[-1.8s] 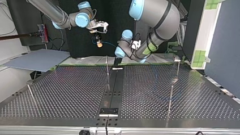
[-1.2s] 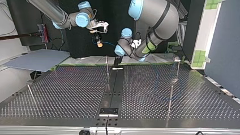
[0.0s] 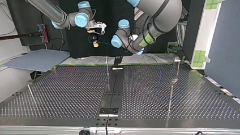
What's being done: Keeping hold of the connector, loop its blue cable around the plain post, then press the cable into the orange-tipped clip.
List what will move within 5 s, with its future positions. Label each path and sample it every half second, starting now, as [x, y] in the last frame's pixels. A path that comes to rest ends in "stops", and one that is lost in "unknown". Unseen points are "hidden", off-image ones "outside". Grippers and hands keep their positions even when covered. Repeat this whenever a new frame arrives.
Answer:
blue cable with connector: [154, 61] [153, 59] [152, 58] [152, 59] [151, 60] [149, 61] [147, 63] [145, 65] [143, 67] [142, 69] [142, 69]
robot's left gripper: [127, 51] [128, 46] [124, 47] [124, 51] [121, 57] [119, 60] [118, 61] [119, 61] [121, 67] [122, 69] [122, 69]
robot's right gripper: [97, 44] [95, 43] [94, 46] [92, 50] [88, 52] [84, 56] [80, 58] [78, 59] [76, 61] [77, 61] [76, 65]

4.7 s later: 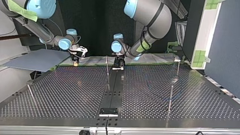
blue cable with connector: [142, 69] [142, 69] [142, 69] [143, 68] [144, 66] stops
robot's left gripper: [122, 69] [122, 70] [122, 70] [120, 69] [117, 64] [112, 58] [112, 52] [108, 53] [108, 53] [108, 53] [109, 50]

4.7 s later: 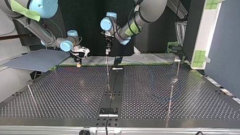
robot's left gripper: [108, 52] [109, 49] [112, 49] [117, 47] [122, 43] [128, 37] [135, 31] [141, 24] stops
robot's right gripper: [79, 64] [80, 64] [80, 64] [80, 64] [80, 64] [79, 65] [77, 67] [80, 68] [78, 70] stops

